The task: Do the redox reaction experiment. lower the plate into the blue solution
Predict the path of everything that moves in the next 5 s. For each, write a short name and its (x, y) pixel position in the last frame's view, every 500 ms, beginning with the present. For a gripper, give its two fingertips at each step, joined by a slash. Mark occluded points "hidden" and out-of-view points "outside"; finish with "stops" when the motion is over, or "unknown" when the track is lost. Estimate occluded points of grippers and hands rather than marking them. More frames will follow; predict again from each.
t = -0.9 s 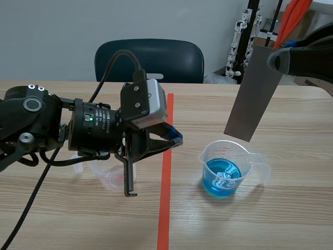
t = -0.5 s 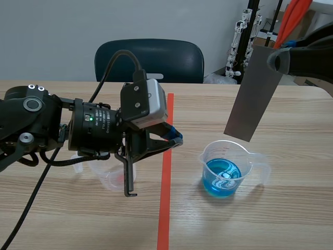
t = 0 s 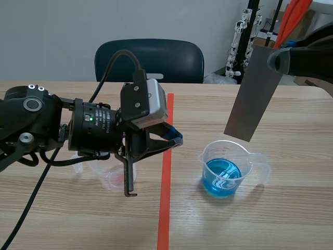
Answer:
metal plate with red loop: (259, 85) (263, 83) (262, 86) (261, 95) (259, 99) (252, 106) (245, 115) (239, 128) (237, 138) (239, 145) (239, 151)
robot's left gripper: (179, 142)/(179, 142) (178, 143)/(178, 143) (141, 150)/(141, 150) (74, 180)/(74, 180) (40, 237)/(40, 237) outside outside (38, 204)/outside (40, 205)/outside stops
robot's right gripper: (277, 56)/(277, 56) (281, 55)/(281, 54) (280, 63)/(280, 63) (278, 71)/(278, 70) (275, 75)/(275, 75) (267, 81)/(267, 81) (258, 95)/(258, 95) (249, 111)/(250, 111) (247, 121)/(247, 121) (250, 126)/(251, 125) (248, 135)/(248, 134)

